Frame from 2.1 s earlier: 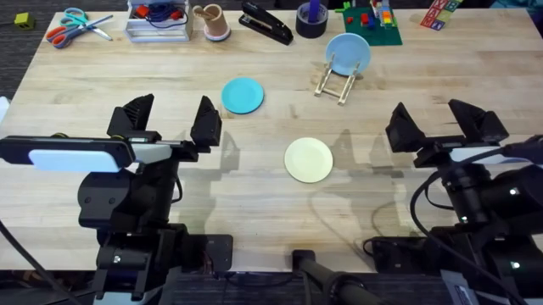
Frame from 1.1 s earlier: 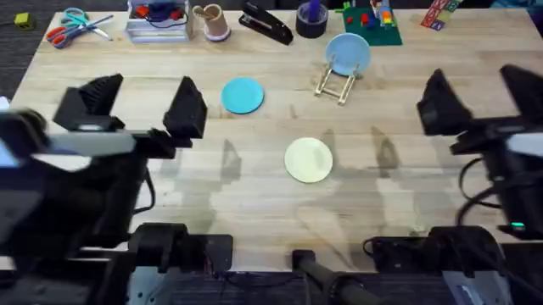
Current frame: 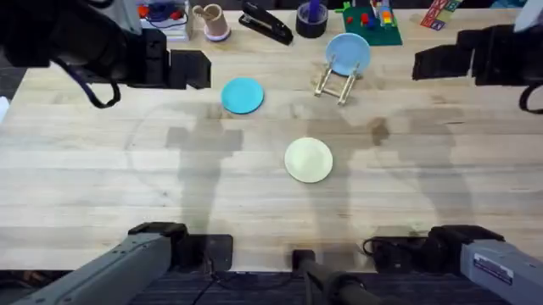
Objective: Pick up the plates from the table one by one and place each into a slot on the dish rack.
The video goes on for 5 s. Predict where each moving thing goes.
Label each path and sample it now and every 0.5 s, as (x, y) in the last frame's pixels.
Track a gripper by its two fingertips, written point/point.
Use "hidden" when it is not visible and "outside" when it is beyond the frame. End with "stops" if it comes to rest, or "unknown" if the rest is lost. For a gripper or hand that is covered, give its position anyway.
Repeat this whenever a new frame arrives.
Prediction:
robot's left gripper: (143, 80)/(195, 80) (143, 74)/(195, 74) (178, 57)/(178, 57) (211, 53)/(211, 53) (220, 63)/(220, 63) (226, 83)/(226, 83) (228, 91)/(228, 91) stops
robot's right gripper: (421, 73)/(475, 72) (421, 72)/(475, 71) (421, 73)/(475, 72) (421, 75)/(474, 74) (420, 83)/(473, 82) (420, 83)/(473, 82) (420, 83)/(473, 83) (420, 82)/(473, 84) (388, 72)/(428, 89) (315, 66)/(350, 88) (258, 81)/(290, 100)

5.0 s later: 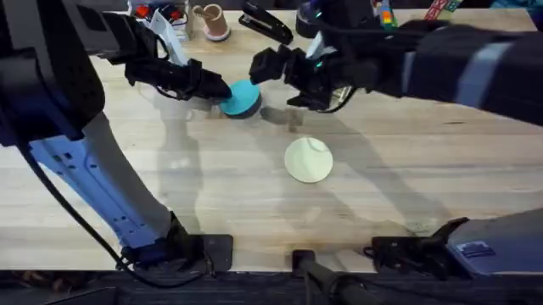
teal plate: (239, 97) (239, 97) (238, 97) (238, 97) (238, 95) (246, 89) (280, 70) (335, 52) (364, 42) (369, 38) (378, 14)
robot's left gripper: (229, 92)/(229, 92) (229, 92)/(229, 92) (229, 92)/(229, 92) (229, 92)/(229, 92) (229, 91)/(229, 91) (222, 81)/(222, 81) (212, 67)/(212, 67) (217, 74)/(217, 74) (185, 63)/(236, 78) stops
robot's right gripper: (258, 81)/(290, 100) (240, 86)/(269, 105) (235, 78)/(260, 99) (247, 93)/(252, 97) (251, 94)/(251, 94) (257, 88)/(257, 88) (300, 68)/(300, 68) (338, 47)/(338, 47) (381, 27)/(381, 27) (381, 26)/(381, 26) outside

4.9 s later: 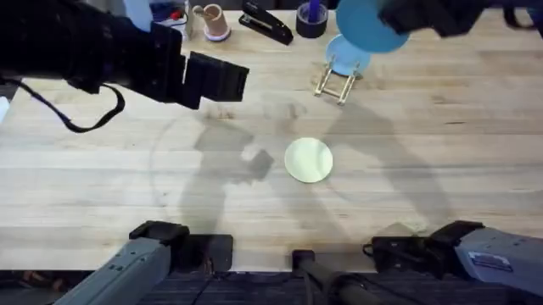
teal plate: (373, 19) (385, 9) (382, 20) (374, 23) (363, 31) (353, 40) (350, 47) (347, 54) (346, 57) stops
robot's right gripper: (385, 9)/(385, 9) outside (389, 10)/(389, 10) (382, 7)/(382, 7) (368, 23)/(368, 23) (358, 28)/(358, 28) (355, 34)/(355, 34) (351, 44)/(351, 44) (351, 46)/(351, 46) (349, 49)/(352, 43) (350, 35)/(355, 26)

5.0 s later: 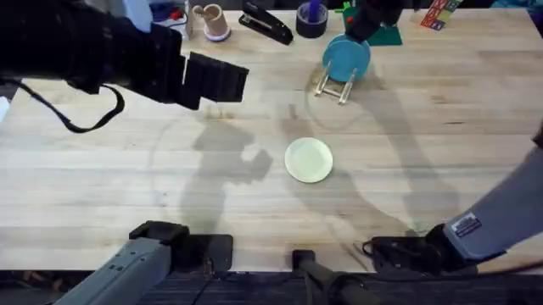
robot's left gripper: (185, 63)/(236, 79) (185, 63)/(236, 79) (185, 63)/(236, 79) (185, 65)/(236, 80) (185, 72)/(234, 87) (230, 85)/(230, 85) (270, 93)/(271, 93) (278, 130)/(278, 130) (289, 140)/(289, 140) (296, 149)/(296, 149) (297, 157)/(297, 157)
robot's right gripper: (350, 35)/(355, 26) (366, 29)/outside (405, 36)/outside (387, 91)/(430, 68) (372, 120)/(414, 107) (394, 117)/(440, 109) (405, 131)/(453, 126) (405, 132)/(453, 127) stops

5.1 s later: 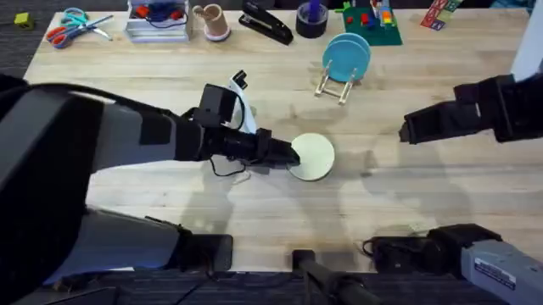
cream plate: (311, 157) (309, 152) (309, 152) (309, 152) (309, 152) (309, 152) (309, 152) (310, 152) (309, 151) (309, 150) (320, 135)
robot's left gripper: (297, 159)/(297, 159) (297, 159)/(297, 159) (297, 159)/(297, 159) (297, 158)/(297, 158) (297, 158)/(297, 158) (297, 158)/(297, 158) (298, 158)/(298, 158) (298, 158)/(298, 158) (298, 158)/(298, 158) (298, 158)/(298, 158) (298, 145)/(298, 145)
robot's right gripper: (406, 136)/(455, 130) (409, 135)/(458, 129) (379, 139)/(418, 136) (356, 144)/(387, 143) (339, 150)/(365, 151) (327, 144)/(349, 148) (321, 144)/(341, 149) (314, 147)/(326, 148) (312, 147)/(319, 147) (314, 147)/(314, 147) (320, 135)/(320, 135)

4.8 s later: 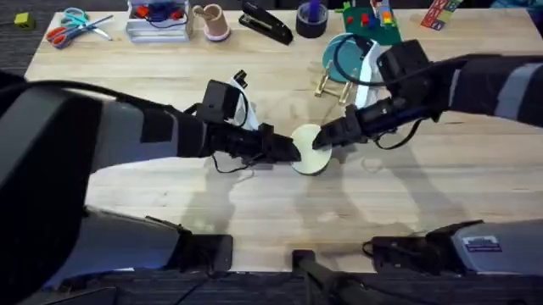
cream plate: (311, 149) (335, 114) (359, 78) (387, 46) (400, 23) (386, 6) (375, 0) (374, 5) (367, 22) (361, 40) (354, 48)
robot's left gripper: (297, 156)/(297, 156) (293, 127)/(293, 127) (263, 100)/(263, 100) (240, 70)/(240, 70) (213, 45)/(261, 62) stops
robot's right gripper: (316, 146)/(316, 146) (327, 112)/(327, 112) (354, 85)/(354, 85) (400, 35)/(400, 35) (413, 30)/(413, 30) outside outside outside (374, 18)/(374, 18) (367, 35)/(367, 35) (360, 44)/(360, 44)

